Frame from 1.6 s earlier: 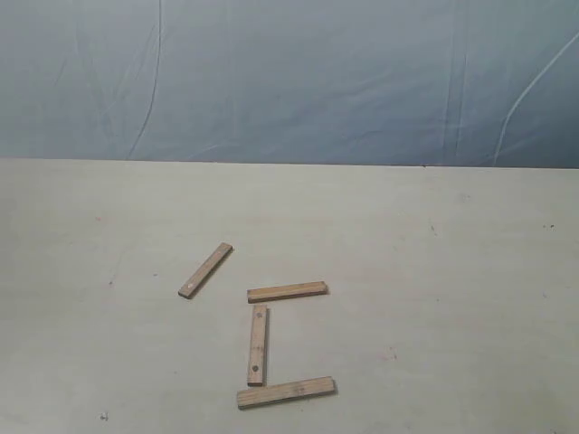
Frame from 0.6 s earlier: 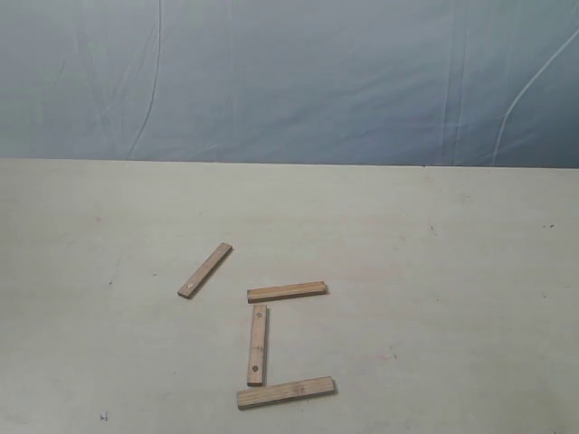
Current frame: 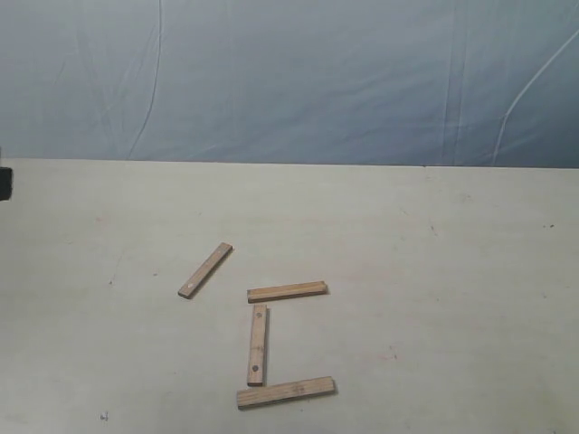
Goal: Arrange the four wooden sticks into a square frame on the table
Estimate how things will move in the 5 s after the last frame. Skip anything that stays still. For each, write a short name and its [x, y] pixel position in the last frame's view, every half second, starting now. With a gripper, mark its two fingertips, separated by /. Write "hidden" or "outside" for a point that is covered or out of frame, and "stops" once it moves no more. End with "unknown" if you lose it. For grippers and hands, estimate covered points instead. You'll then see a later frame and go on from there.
plain narrow wooden stick: [287, 291] [287, 291] [287, 291] [287, 291] [287, 291] [287, 290] [285, 291] [269, 277] [248, 252] [249, 249] [242, 250]
robot's left gripper: outside [148, 209]/[148, 209] [245, 223]/[245, 223] [270, 249]/[279, 284] [281, 255]/[291, 296] [283, 272]/[290, 305] [284, 290]/[287, 304] [281, 278]/[282, 292] [247, 242]/[244, 256] [255, 249]/[250, 263] [241, 244]/[236, 258]

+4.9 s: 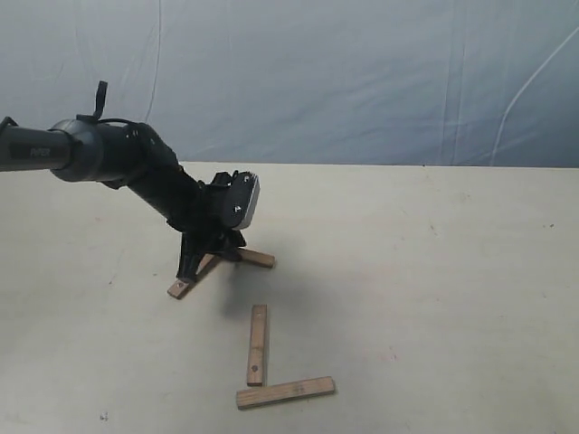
wooden stick with silver dots: [198, 272] [208, 259] [217, 246] [231, 240] [236, 263] [248, 273] [256, 270] [257, 271] [257, 272] hidden hidden
plain narrow wooden stick: [241, 254] [247, 237] [252, 221] [266, 212] [279, 246] [294, 259] [300, 253] [300, 256] [300, 259] hidden hidden
robot's left gripper: [241, 247]/[237, 260] [254, 240]/[250, 253] [254, 212]/[253, 225] [258, 180]/[263, 191] [288, 244]/[282, 258] [291, 259]/[284, 272] [304, 224]/[293, 263] [273, 134]/[299, 165] [275, 228]/[294, 253] [273, 334]/[283, 376] [263, 314]/[281, 359]

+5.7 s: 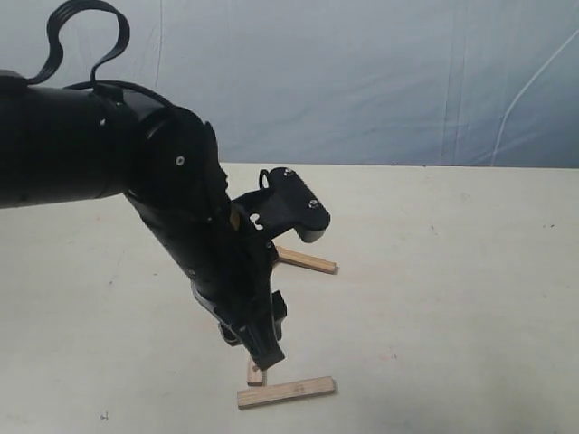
plain wide wooden stick: [286, 392] [286, 392] [286, 392] [286, 392] [286, 391] [286, 390] [274, 384] [263, 331] [280, 271] [278, 289] [275, 292]
robot's left gripper: [255, 298]/[274, 343] [191, 289]/[215, 328] [107, 280]/[138, 313] [73, 299]/[107, 329] [74, 293]/[109, 322] [75, 290]/[111, 318] [76, 291]/[111, 318] [76, 290]/[112, 318] [76, 290]/[112, 317] [77, 288]/[113, 315] [79, 286]/[114, 313]
robot's right gripper: outside outside [404, 236]/[404, 236] [328, 303]/[328, 303] [292, 406]/[295, 366] [294, 398]/[295, 370] [298, 406]/[299, 387] [251, 343]/[259, 327] [278, 279]/[287, 268] [285, 301]/[292, 289] [280, 304]/[287, 292]

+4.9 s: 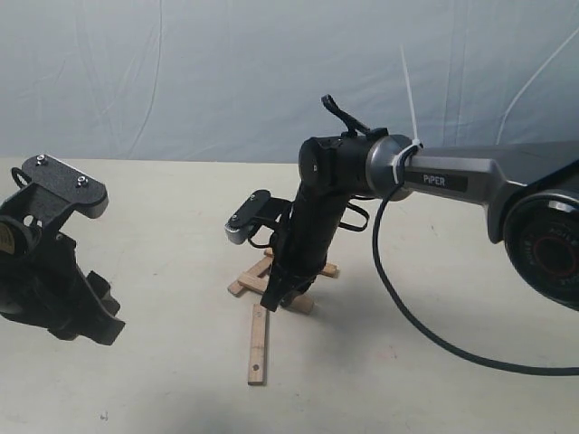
wooden stick with silver dots: [256, 271] [257, 269] [265, 266] [278, 260] hidden hidden hidden [299, 250] stops
plain narrow wooden stick: [300, 261] [302, 258] [313, 264] [328, 271] [334, 274] [330, 276] stops
wooden stick with dark dots: [258, 344] [258, 344] [258, 344] [258, 344] [258, 344] [258, 344] [258, 344] [258, 344] [258, 344] [262, 342] [274, 336]
plain wide wooden stick: [276, 292] [271, 291] [272, 289] [275, 285] [277, 272] [274, 269] [273, 267] hidden hidden hidden hidden
robot's right gripper: [280, 304]/[288, 293] [273, 301]/[281, 290] [276, 305]/[285, 295] [268, 295]/[283, 291] [266, 262]/[281, 265] [265, 272]/[280, 275] [254, 265]/[284, 270] [230, 321]/[263, 318] [224, 332]/[258, 331] [236, 345]/[270, 343] [247, 353]/[264, 352]

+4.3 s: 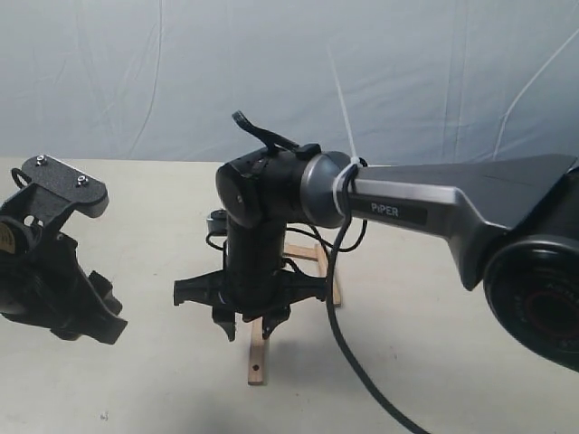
wooden stick with dark dots: [258, 344] [270, 338] [281, 331] [292, 325] [315, 356] [307, 354] stops
robot's right gripper: [230, 335]/[264, 334] [246, 353]/[264, 352] [271, 353]/[288, 346] [289, 336]/[299, 324] [324, 368]/[327, 352] [318, 363]/[316, 347] [314, 362]/[313, 345] [288, 264]/[334, 245] [305, 270]/[337, 267] [313, 281]/[329, 281] [321, 289]/[337, 287]

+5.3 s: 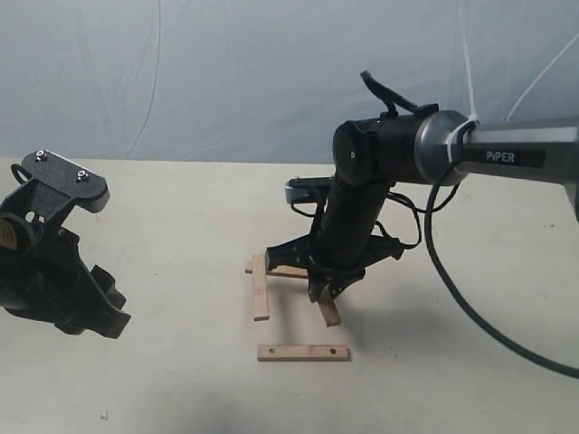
wooden stick with silver dots: [286, 271] [286, 273] [286, 275] [317, 249] [311, 240] [311, 246] stops
plain narrow wooden stick: [322, 293] [321, 297] [320, 302] [347, 278] [341, 261] [341, 268] stops
wooden stick with dark dots: [303, 353] [300, 340] [296, 327] [324, 299] [318, 281] [318, 287] stops
plain wide wooden stick: [260, 287] [260, 291] [260, 295] [292, 266] [287, 252] [287, 259] stops
robot's left gripper: [84, 280]/[120, 307] [84, 280]/[120, 306] [85, 279]/[121, 305] [85, 279]/[121, 305] [85, 278]/[121, 304] [85, 278]/[121, 304] [68, 205]/[75, 210] outside outside outside outside
robot's right gripper: [310, 298]/[327, 296] [312, 320]/[329, 318] [311, 311]/[328, 309] [341, 276]/[358, 276] [332, 266]/[348, 266] [319, 268]/[355, 267] [360, 177]/[360, 177] [440, 155]/[441, 155] [495, 135]/[495, 135] outside outside

